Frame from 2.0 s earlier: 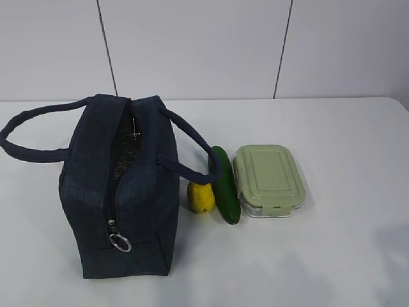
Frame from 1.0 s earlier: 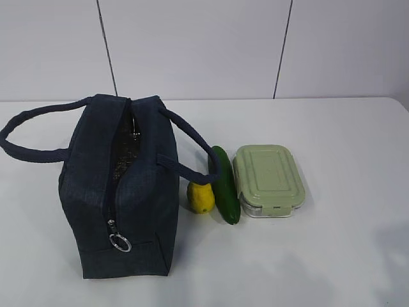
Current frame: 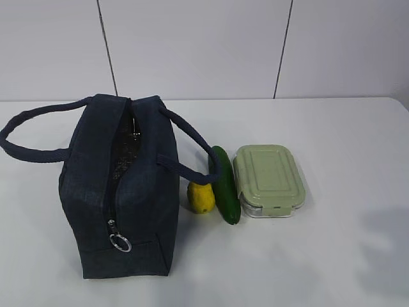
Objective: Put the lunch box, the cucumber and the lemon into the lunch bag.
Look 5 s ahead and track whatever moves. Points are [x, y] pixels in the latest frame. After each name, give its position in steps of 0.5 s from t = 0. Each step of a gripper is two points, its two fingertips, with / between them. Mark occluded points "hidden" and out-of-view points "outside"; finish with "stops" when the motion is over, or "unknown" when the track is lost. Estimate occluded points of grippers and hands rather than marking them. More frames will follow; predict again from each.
robot's right gripper: outside outside outside [376, 149]/[397, 149] [364, 129]/[376, 137] [363, 129]/[373, 140] [347, 154]/[357, 170] [339, 151]/[349, 168] [324, 152]/[333, 168] [306, 153]/[316, 169] [302, 160]/[312, 176]

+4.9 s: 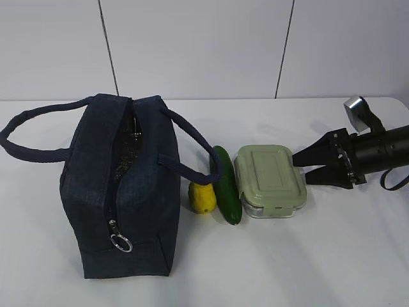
robot's right gripper: [303, 160]/[312, 176] [297, 161]/[307, 177] [295, 162]/[305, 178] [295, 160]/[305, 177] [295, 160]/[305, 177] [288, 163]/[298, 179] [287, 165]/[297, 183] [285, 168]/[295, 185] [285, 169]/[294, 184] stops

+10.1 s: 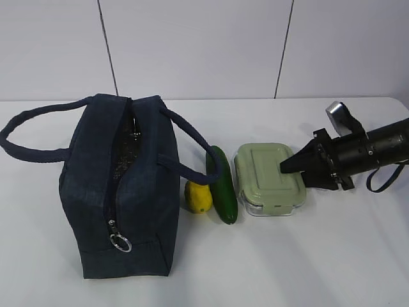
green-lidded lunch box: [270, 179] [270, 179] [271, 176] [273, 164] [276, 152] [277, 146] [279, 139] [279, 139] [270, 132] [265, 125] [265, 116]
robot's left gripper: outside outside outside outside outside outside [9, 88]/[31, 73] [69, 116]/[86, 101] [81, 136]/[95, 127] [88, 146]/[109, 133] [102, 152]/[120, 140]
robot's right gripper: [290, 167]/[298, 180] [290, 167]/[298, 179] [290, 167]/[298, 179] [292, 157]/[300, 171] [297, 138]/[306, 152] [301, 127]/[309, 142] [301, 127]/[309, 142] [301, 127]/[309, 142] [301, 113]/[310, 128] [287, 110]/[296, 125] [287, 108]/[297, 123]

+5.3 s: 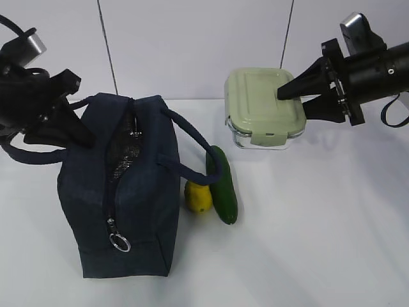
green-lidded lunch box: [265, 108] [230, 105] [190, 78] [167, 91] [150, 108] [154, 132] [157, 147] [146, 162] [139, 166] [127, 174] [119, 180]
yellow lemon: [199, 196] [199, 196] [199, 196] [199, 196] [199, 196] [200, 196] [205, 197] stops
navy lunch bag: [120, 185] [120, 185] [120, 185] [120, 185] [121, 185] [129, 185] [134, 185] [135, 187] [131, 187] [121, 188] [112, 188]
robot's left gripper: [110, 146]/[112, 145] [111, 145]/[111, 145] [111, 145]/[111, 145] [111, 145]/[111, 145] [112, 145]/[112, 145] [117, 141]/[117, 141] [124, 136]/[124, 136] [125, 137]/[125, 137] stops
robot's right gripper: [288, 95]/[297, 112] [255, 92]/[265, 111] [219, 59]/[231, 81] [188, 78]/[204, 98] [174, 84]/[192, 103] [181, 112]/[201, 126] [175, 129]/[196, 141] [151, 151]/[174, 159] [144, 158]/[166, 165] [131, 157]/[152, 163] [124, 161]/[148, 167]

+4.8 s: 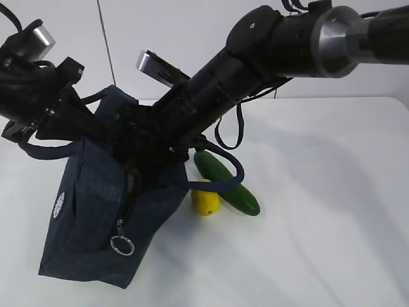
navy lunch bag: [114, 188] [109, 189] [104, 189] [100, 191] [97, 193] stops
robot's left gripper: [126, 139]/[126, 139] [121, 144]/[122, 144] [112, 144]/[112, 144] [109, 147]/[109, 147] [103, 152]/[103, 152] [100, 154]/[100, 154] stops
robot's right gripper: [124, 159]/[148, 165] [140, 134]/[164, 136] [205, 132]/[227, 124] [223, 123]/[244, 112] [220, 152]/[238, 140] [215, 158]/[232, 145] [209, 154]/[230, 139] [209, 171]/[230, 156] [208, 169]/[230, 154] [209, 172]/[231, 157] [213, 170]/[228, 160]

